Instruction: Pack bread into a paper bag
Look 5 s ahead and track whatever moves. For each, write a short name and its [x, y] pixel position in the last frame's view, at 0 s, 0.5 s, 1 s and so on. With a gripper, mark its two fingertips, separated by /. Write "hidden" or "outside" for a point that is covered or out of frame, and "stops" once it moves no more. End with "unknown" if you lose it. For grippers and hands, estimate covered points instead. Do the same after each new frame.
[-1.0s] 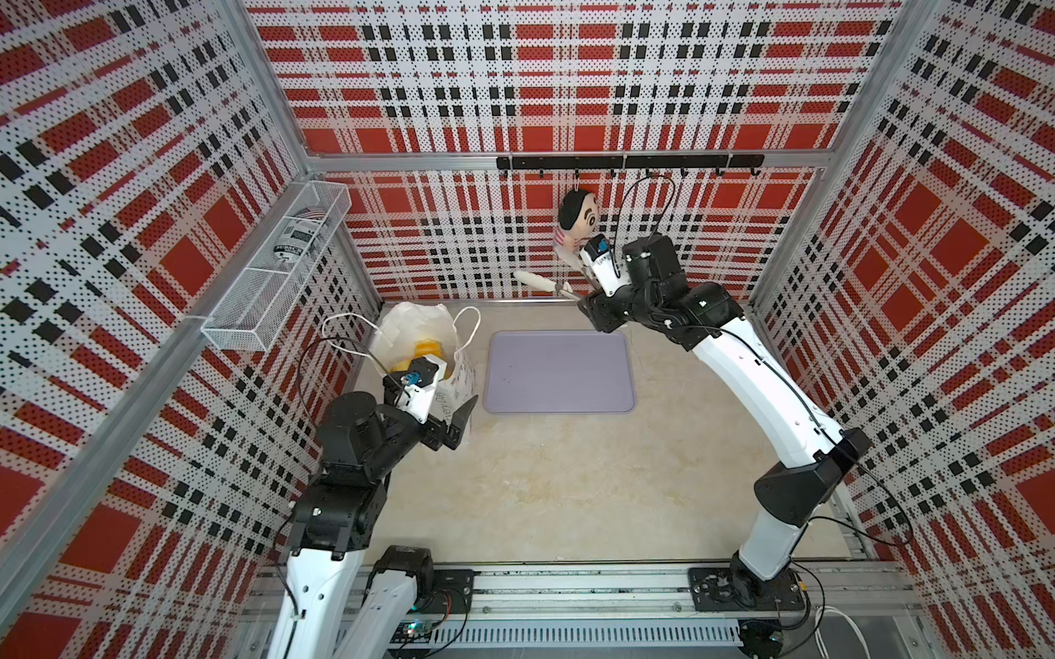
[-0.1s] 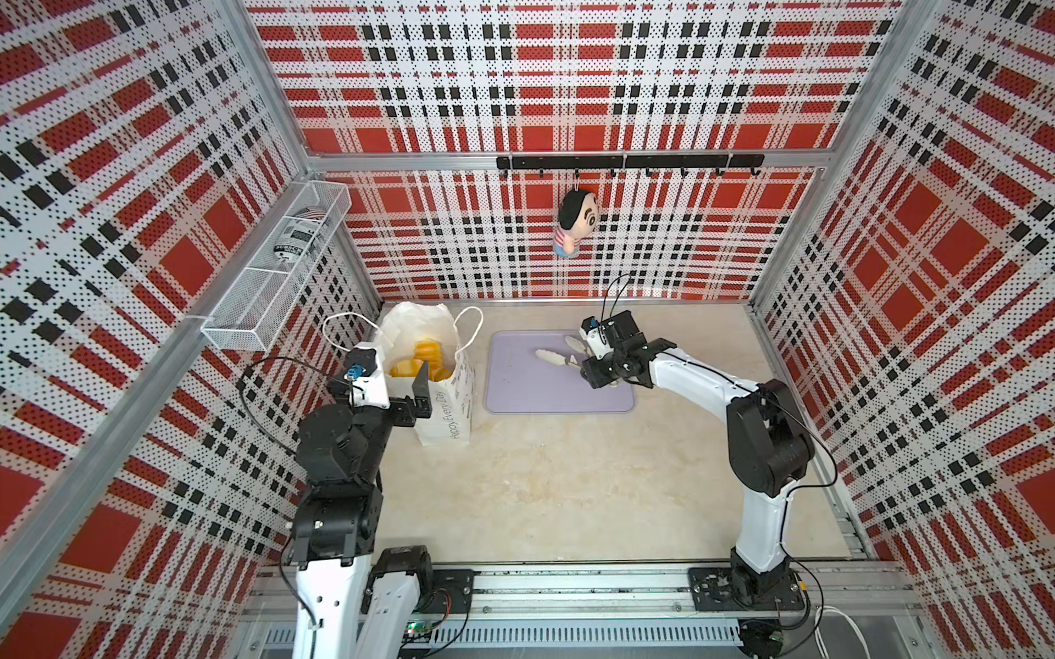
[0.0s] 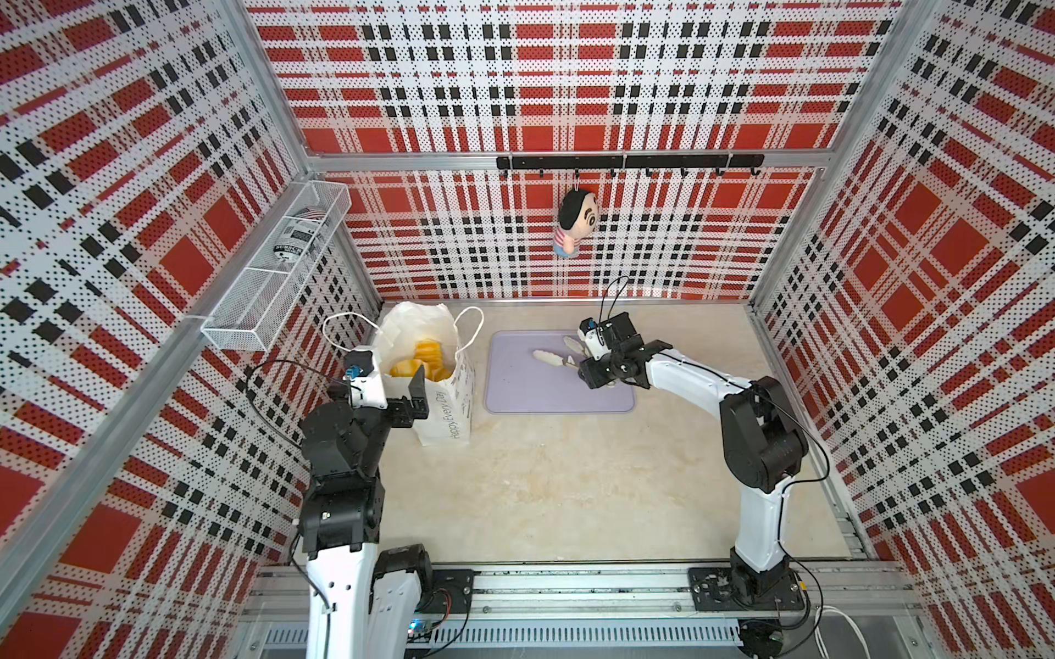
white paper bag: [425, 369] [425, 369] [425, 367] [426, 360] [427, 352] [429, 342] [433, 336] stops
robot's left gripper: [365, 367]/[420, 367] [362, 383]/[413, 379] [396, 396]/[440, 394] [434, 412]/[474, 410] [425, 406]/[467, 399] [412, 392]/[453, 385] [419, 381]/[458, 379] [417, 376]/[456, 374] [415, 374]/[454, 372] [413, 390]/[454, 386] [408, 385]/[450, 381]
robot's right gripper: [580, 374]/[597, 366] [574, 377]/[598, 366] [571, 369]/[602, 356] [587, 340]/[622, 327] [612, 345]/[648, 336] [663, 351]/[702, 353] [669, 360]/[708, 362] [681, 347]/[720, 352] [695, 364]/[735, 370] [694, 388]/[736, 392] [694, 383]/[736, 386]

